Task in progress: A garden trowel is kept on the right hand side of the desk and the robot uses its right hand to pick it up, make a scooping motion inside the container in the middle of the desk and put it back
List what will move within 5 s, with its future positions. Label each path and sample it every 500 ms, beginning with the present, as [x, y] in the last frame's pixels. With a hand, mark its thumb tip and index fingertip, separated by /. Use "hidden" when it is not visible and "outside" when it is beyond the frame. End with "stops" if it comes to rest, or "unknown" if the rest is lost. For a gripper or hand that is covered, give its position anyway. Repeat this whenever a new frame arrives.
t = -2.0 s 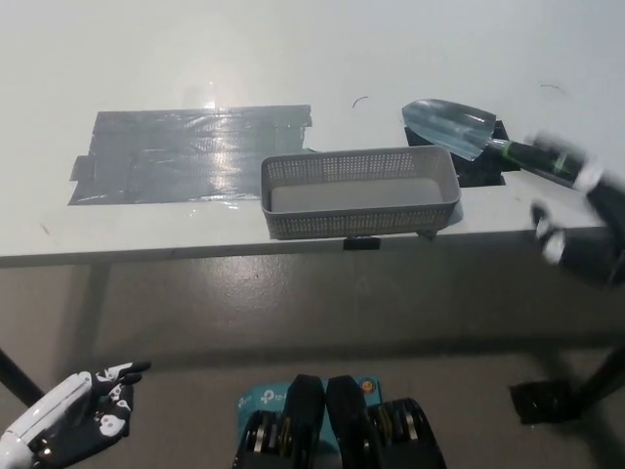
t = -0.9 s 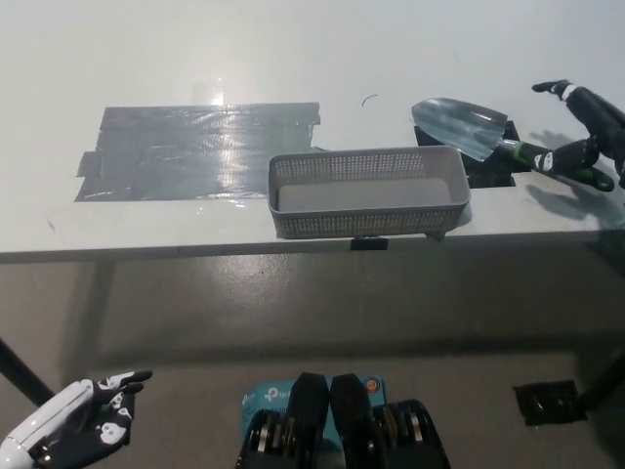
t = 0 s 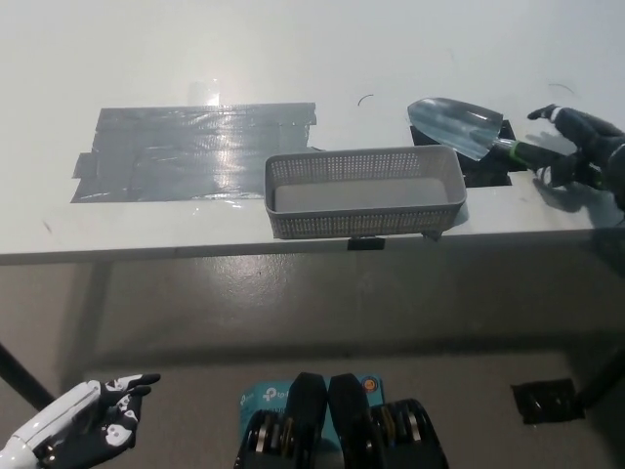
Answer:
garden trowel with black and green handle: [504, 145] [504, 145] [504, 145] [496, 149] [499, 167] [498, 170] [505, 165] [503, 167] stops
left robot hand: [150, 389]/[160, 376] [153, 391]/[163, 378] [157, 388]/[167, 375] [167, 386]/[177, 374] [170, 384]/[181, 374] [172, 374]/[183, 365] [170, 376]/[182, 367] [167, 386]/[178, 377] [166, 390]/[177, 380] [166, 393]/[177, 383] [165, 400]/[175, 390]
right robot hand: [535, 175]/[527, 116] [514, 176]/[503, 122] [529, 185]/[529, 147] [519, 180]/[507, 137] [515, 171]/[504, 127] [519, 174]/[502, 137] [525, 172]/[512, 143] [541, 166]/[526, 136] [555, 183]/[542, 138] [557, 161]/[541, 118] [552, 101]/[535, 62]

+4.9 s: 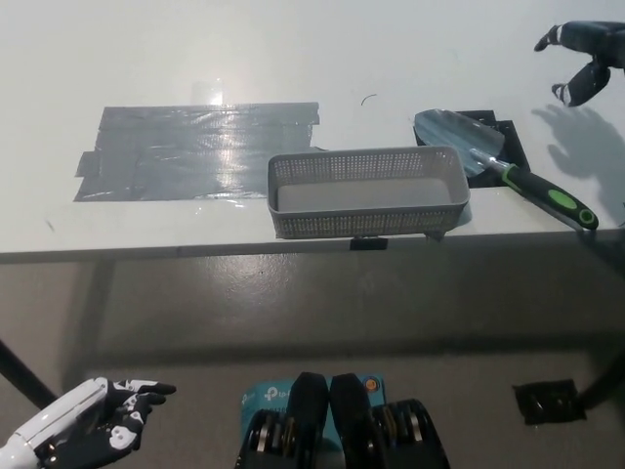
garden trowel with black and green handle: [501, 168] [501, 168] [501, 167] [499, 167] [494, 167] [495, 168] [494, 168] [493, 169] [503, 165] [512, 155] [521, 152]
left robot hand: [165, 400]/[176, 389] [163, 403]/[174, 393] [163, 404]/[174, 395] [163, 405]/[175, 397] [165, 406]/[176, 399] [166, 409]/[177, 402] [167, 404]/[179, 398] [169, 395]/[182, 390] [168, 397]/[181, 393] [164, 396]/[178, 394] [158, 395]/[172, 393]
right robot hand: [553, 89]/[535, 50] [549, 148]/[536, 111] [540, 202]/[528, 146] [529, 235]/[522, 167] [520, 223]/[518, 165] [521, 206]/[514, 159] [522, 209]/[510, 159] [519, 213]/[507, 157] [517, 207]/[509, 151] [513, 190]/[517, 143] [518, 187]/[530, 149]

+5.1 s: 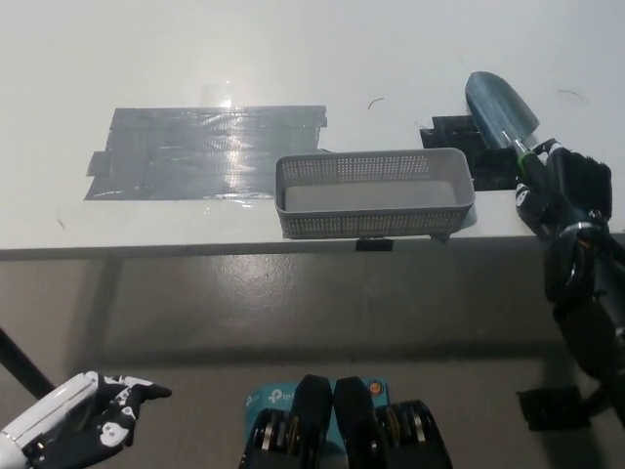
garden trowel with black and green handle: [523, 152] [522, 158] [530, 164] [583, 39] [547, 52] [545, 111] [555, 122] [544, 80] [532, 76] [520, 106] [515, 150]
left robot hand: [157, 395]/[171, 393] [146, 403]/[161, 400] [143, 416]/[158, 415] [143, 419]/[156, 414] [142, 413]/[157, 410] [147, 390]/[161, 386] [154, 383]/[166, 378] [156, 381]/[168, 376] [159, 377]/[172, 371] [161, 374]/[174, 368] [165, 370]/[177, 363]
right robot hand: [520, 188]/[533, 150] [520, 184]/[529, 155] [533, 192]/[537, 159] [585, 70]/[594, 31] [561, 79]/[555, 45] [579, 131]/[558, 99] [596, 136]/[567, 108] [582, 91]/[556, 64] [568, 85]/[542, 60] [556, 113]/[529, 89] [550, 156]/[525, 130]

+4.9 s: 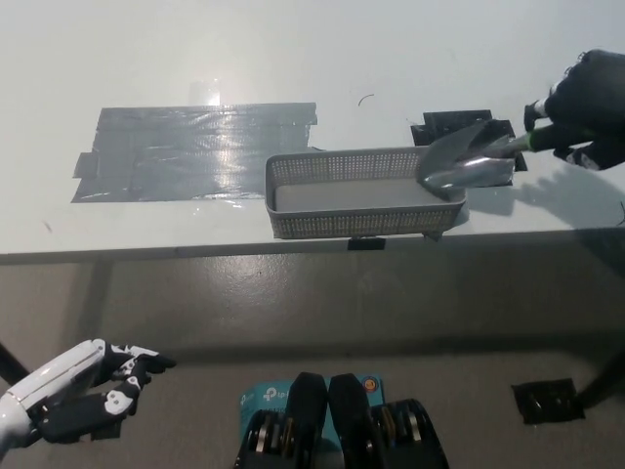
garden trowel with black and green handle: [519, 147] [500, 163] [442, 156] [386, 167] [381, 184] [398, 143] [445, 47] [518, 89] [502, 162] [493, 161] [494, 161]
left robot hand: [164, 370]/[176, 363] [171, 367]/[182, 361] [177, 369]/[190, 365] [187, 378]/[201, 373] [192, 383]/[206, 379] [192, 395]/[205, 388] [186, 407]/[199, 400] [175, 415]/[187, 408] [169, 417]/[182, 411] [167, 429]/[179, 422] [166, 433]/[178, 425]
right robot hand: [554, 152]/[528, 129] [533, 172]/[512, 133] [469, 169]/[436, 130] [414, 182]/[387, 153] [410, 206]/[391, 170] [418, 170]/[410, 142] [455, 78]/[447, 70] [525, 119]/[525, 107] [513, 187]/[521, 155] [497, 187]/[516, 131] [513, 163]/[533, 86]

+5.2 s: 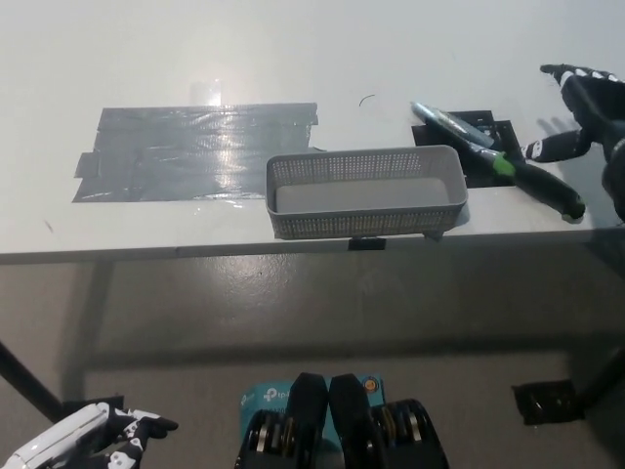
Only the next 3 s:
left robot hand: [166, 433]/[178, 425] [170, 432]/[181, 425] [169, 428]/[181, 420] [168, 424]/[180, 415] [170, 422]/[180, 411] [172, 421]/[183, 410] [174, 419]/[185, 409]
right robot hand: [522, 151]/[541, 68] [535, 258]/[556, 198] [546, 376]/[541, 323] [549, 371]/[543, 318] [551, 367]/[544, 314] [553, 367]/[547, 314] [556, 371]/[549, 319]

